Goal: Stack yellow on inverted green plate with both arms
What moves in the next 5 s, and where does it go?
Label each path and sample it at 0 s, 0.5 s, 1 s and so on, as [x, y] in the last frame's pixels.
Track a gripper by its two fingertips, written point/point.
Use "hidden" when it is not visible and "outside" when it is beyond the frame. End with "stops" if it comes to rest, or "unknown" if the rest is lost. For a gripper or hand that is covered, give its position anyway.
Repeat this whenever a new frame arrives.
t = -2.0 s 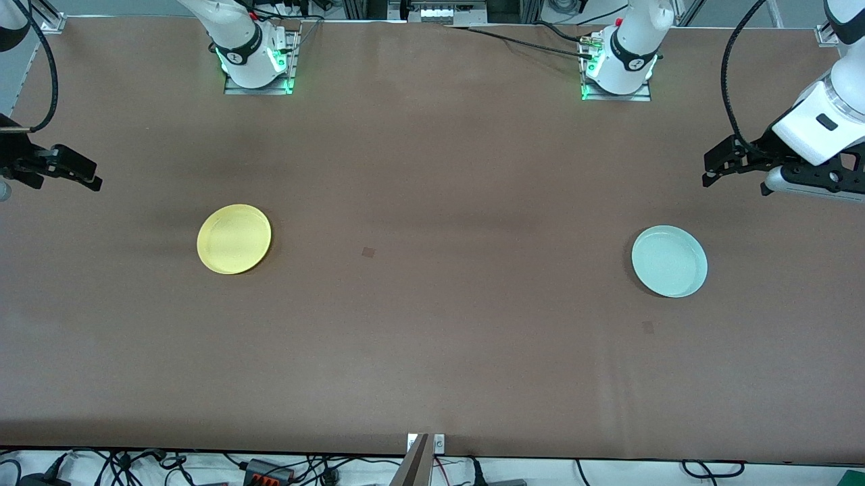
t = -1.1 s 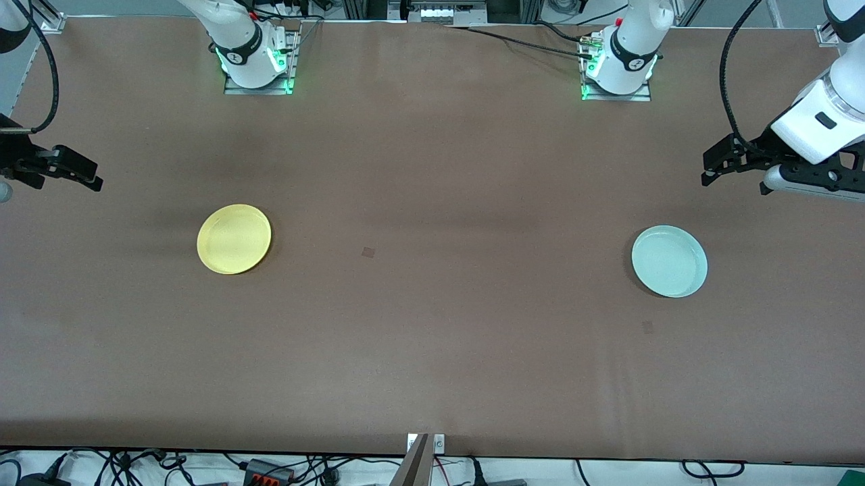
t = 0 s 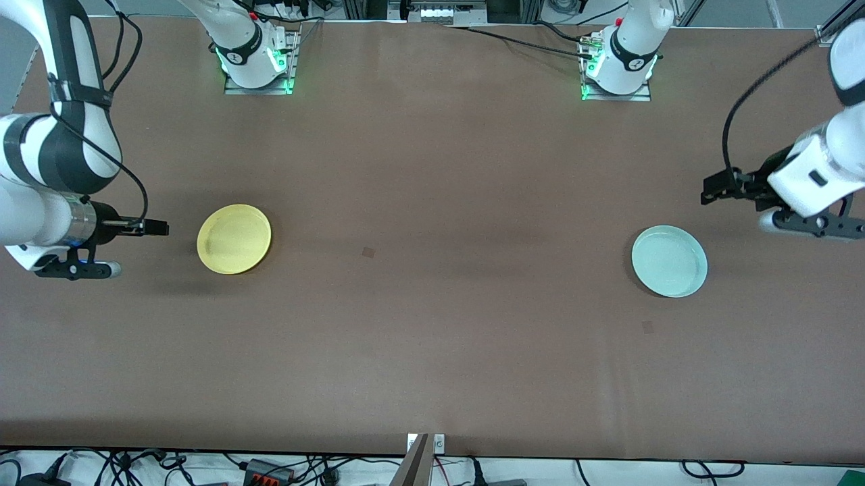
pale green plate: [669, 261] [669, 261] [669, 261] [669, 261] [669, 261] [669, 261] [663, 266] [646, 270] [612, 268] [563, 259] [532, 249]
robot's left gripper: [704, 199]/[754, 205] [701, 238]/[746, 243] [719, 260]/[757, 270] [703, 261]/[733, 275] [698, 264]/[717, 275] [693, 273]/[704, 280] [696, 281]/[697, 281] [687, 285]/[688, 286] [649, 275]/[650, 275] [592, 252]/[593, 252] [540, 223]/[540, 222]
robot's right gripper: [121, 228]/[163, 230] [134, 231]/[174, 233] [153, 236]/[191, 238] [166, 244]/[200, 247] [178, 242]/[210, 245] [187, 240]/[207, 242] [192, 239]/[206, 241] [195, 238]/[207, 239] [201, 237]/[202, 237] [193, 240]/[195, 240] [166, 247]/[167, 247]

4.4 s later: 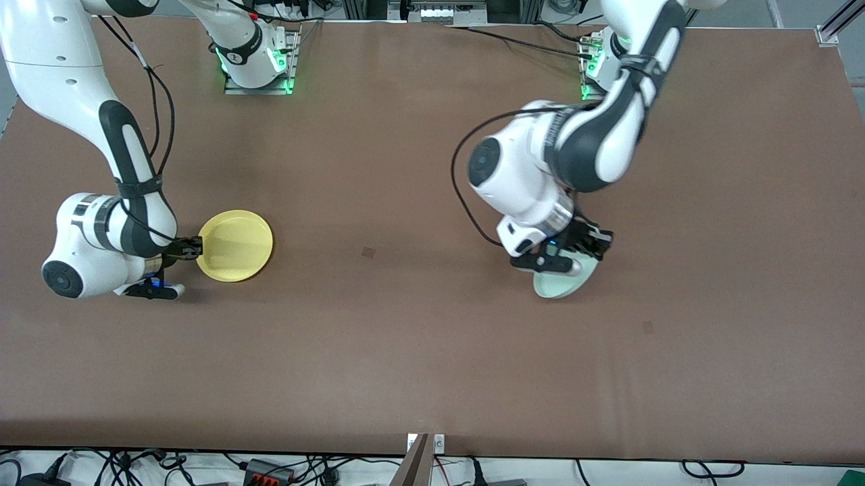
yellow plate: [234, 246] [229, 249] [224, 252] [221, 254] [221, 254] [220, 254] [221, 254] [232, 257] [282, 258] [360, 260] [435, 261]
pale green plate: [566, 261] [535, 250] [504, 239] [488, 239] [482, 245] [479, 252] [485, 261] [484, 269] stops
robot's left gripper: [599, 255]/[600, 255] [543, 224]/[543, 223] [515, 218]/[524, 213] [464, 227]/[498, 217] [456, 232]/[493, 221] [453, 244]/[488, 235] [453, 256]/[490, 251] [442, 251]/[479, 257] [468, 247]/[506, 253] [570, 249]/[614, 253] [609, 203]/[661, 207]
robot's right gripper: [196, 240]/[197, 240] [168, 246]/[169, 246] [182, 248]/[183, 248] [172, 248]/[174, 248] [177, 249]/[178, 249] [176, 249]/[177, 249] [178, 251]/[179, 251] [189, 255]/[190, 255] [221, 255]/[222, 255] [324, 250]/[325, 250] [397, 246]/[398, 246]

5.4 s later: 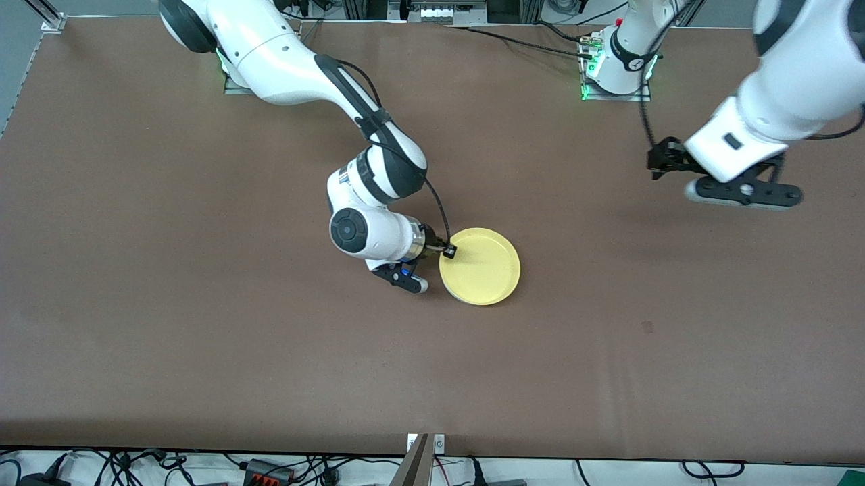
robot's left gripper: [655, 175]/[711, 180] [692, 196]/[745, 203] [702, 163]/[756, 170] [705, 166]/[759, 173] [703, 167]/[758, 176] stops
robot's right gripper: [445, 245]/[445, 246] [446, 245]/[447, 245] [447, 240]/[447, 241] [445, 235]/[451, 238] [406, 243]/[435, 258] [297, 256]/[337, 270] [192, 262]/[234, 275] [79, 258]/[128, 270] [13, 229]/[67, 236] [16, 208]/[72, 214] [43, 177]/[94, 182]

